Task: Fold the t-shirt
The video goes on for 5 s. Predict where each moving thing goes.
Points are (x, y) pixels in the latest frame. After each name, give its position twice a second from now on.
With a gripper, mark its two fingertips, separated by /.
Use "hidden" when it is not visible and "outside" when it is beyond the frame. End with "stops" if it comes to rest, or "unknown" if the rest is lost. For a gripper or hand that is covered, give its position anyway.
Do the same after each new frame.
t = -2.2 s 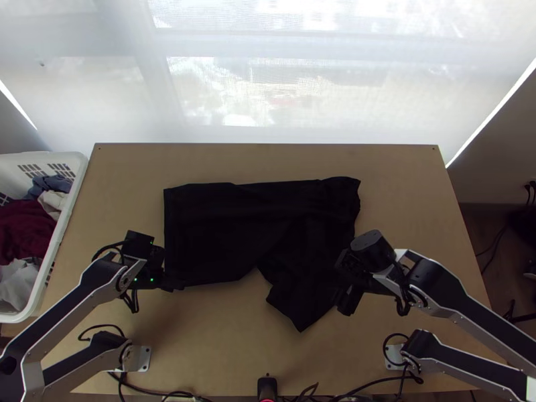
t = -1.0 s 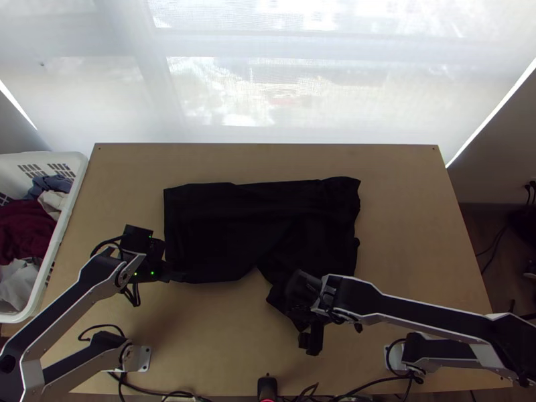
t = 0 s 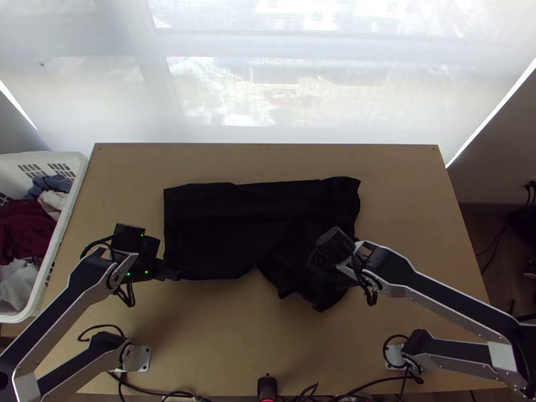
black t-shirt: (271, 234) (266, 225) (270, 214) (268, 208) (266, 202) stops
robot's left gripper: (170, 268)/(170, 268) (165, 252)/(165, 252) (158, 213)/(158, 213) (154, 195)/(154, 195) (156, 190)/(156, 190) (163, 181)/(163, 181) (157, 188)/(176, 188) (162, 199)/(185, 201) (166, 200)/(189, 202) (173, 201)/(193, 202) (187, 204)/(188, 204)
robot's right gripper: (310, 283)/(310, 283) (327, 235)/(327, 234) (331, 193)/(331, 193) (328, 170)/(328, 170) (329, 158)/(329, 158) (334, 165)/(334, 165) (325, 176)/(344, 166) (312, 182)/(334, 169) (298, 206)/(317, 192) (292, 218)/(311, 204) (292, 220)/(311, 206)

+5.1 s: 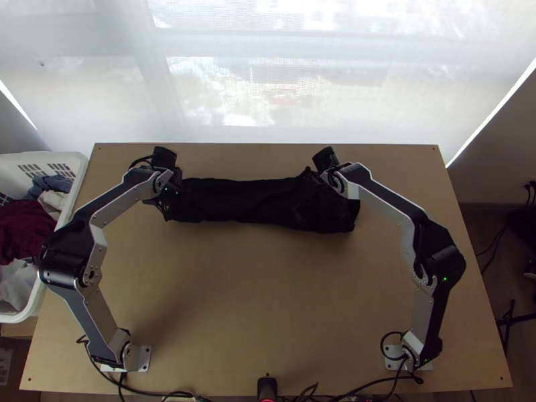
black t-shirt: (267, 201) (268, 197) (281, 194) (294, 197) (305, 200) (311, 203) stops
robot's left gripper: (188, 202)/(189, 202) (194, 176)/(196, 176) (226, 164)/(227, 164) (265, 165)/(267, 165) (306, 180)/(308, 180) (329, 198)/(330, 199) (337, 203)/(338, 203) (310, 184)/(333, 192) (258, 180)/(281, 184) (254, 190)/(277, 196) (264, 195)/(287, 202)
robot's right gripper: (292, 221)/(311, 207) (294, 226)/(313, 212) (302, 211)/(323, 197) (340, 196)/(367, 184) (360, 204)/(389, 194) (367, 211)/(396, 202) (369, 221)/(399, 212) (367, 227)/(396, 217) (327, 207)/(352, 192) (299, 215)/(319, 200) (335, 219)/(357, 206)

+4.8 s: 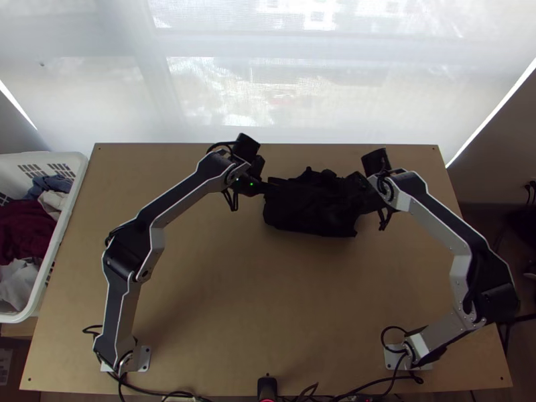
black t-shirt: (312, 204) (313, 204) (313, 204) (317, 203) (344, 193) (393, 184) (427, 186) stops
robot's left gripper: (259, 193)/(281, 200) (269, 198)/(291, 207) (257, 193)/(279, 200) (220, 174)/(245, 180) (161, 198)/(188, 201) (141, 213)/(169, 214) (130, 224)/(158, 224) (106, 224)/(138, 223) (95, 230)/(127, 227) (97, 245)/(129, 243) (105, 249)/(136, 247)
robot's right gripper: (325, 219)/(346, 206) (330, 219)/(352, 204) (293, 209)/(314, 192) (292, 226)/(311, 211) (319, 211)/(340, 202) (373, 193)/(397, 192) (399, 188)/(424, 191) (404, 154)/(431, 156) (386, 174)/(418, 170) (405, 202)/(443, 205) (400, 240)/(434, 246)

